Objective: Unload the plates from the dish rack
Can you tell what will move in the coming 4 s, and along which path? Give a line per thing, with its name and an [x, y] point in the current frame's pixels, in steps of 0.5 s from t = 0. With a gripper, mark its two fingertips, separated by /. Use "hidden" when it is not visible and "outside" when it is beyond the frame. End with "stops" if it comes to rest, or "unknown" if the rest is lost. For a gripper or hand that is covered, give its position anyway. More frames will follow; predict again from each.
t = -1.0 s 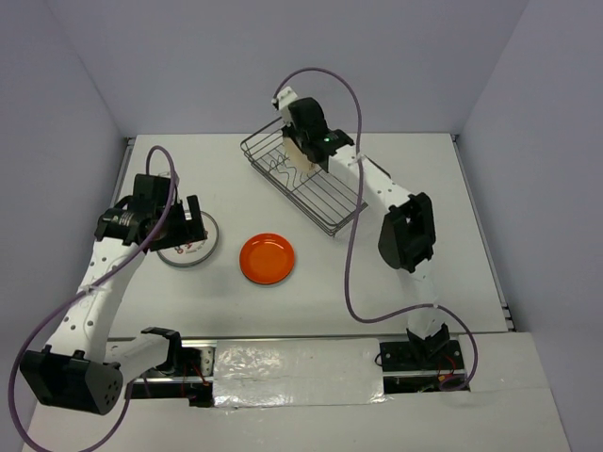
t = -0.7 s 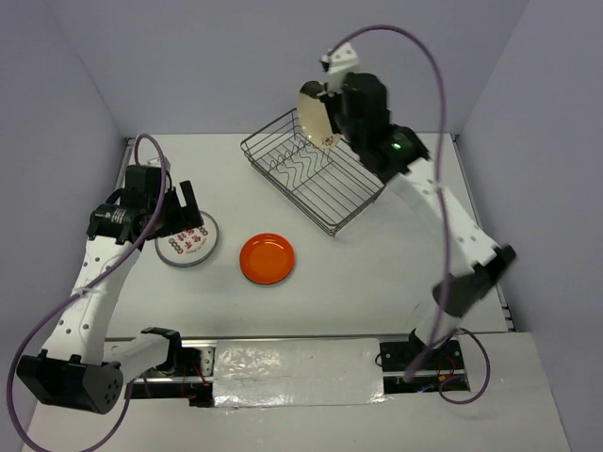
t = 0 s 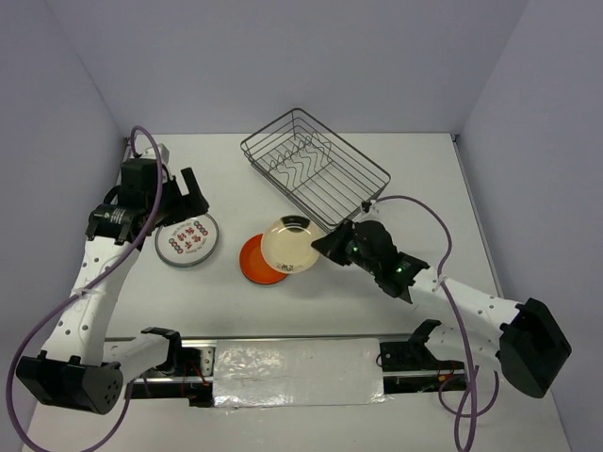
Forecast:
cream plate with black patch: [292, 245] [278, 253] [266, 257] [255, 258] stops
robot's left gripper: [175, 213]/[206, 204] [169, 219]/[201, 209] [166, 227]/[200, 219] [171, 225]/[204, 216] [136, 192]/[172, 180] [107, 224]/[144, 205] [109, 234]/[145, 215] [115, 229]/[152, 212] [122, 226]/[158, 210]
robot's right gripper: [314, 244]/[315, 244] [294, 251]/[295, 251] [271, 246]/[289, 253] [282, 270]/[309, 273] [365, 167]/[402, 172] [444, 219]/[484, 231] [428, 225]/[467, 235] [417, 224]/[455, 235] [424, 219]/[462, 233]

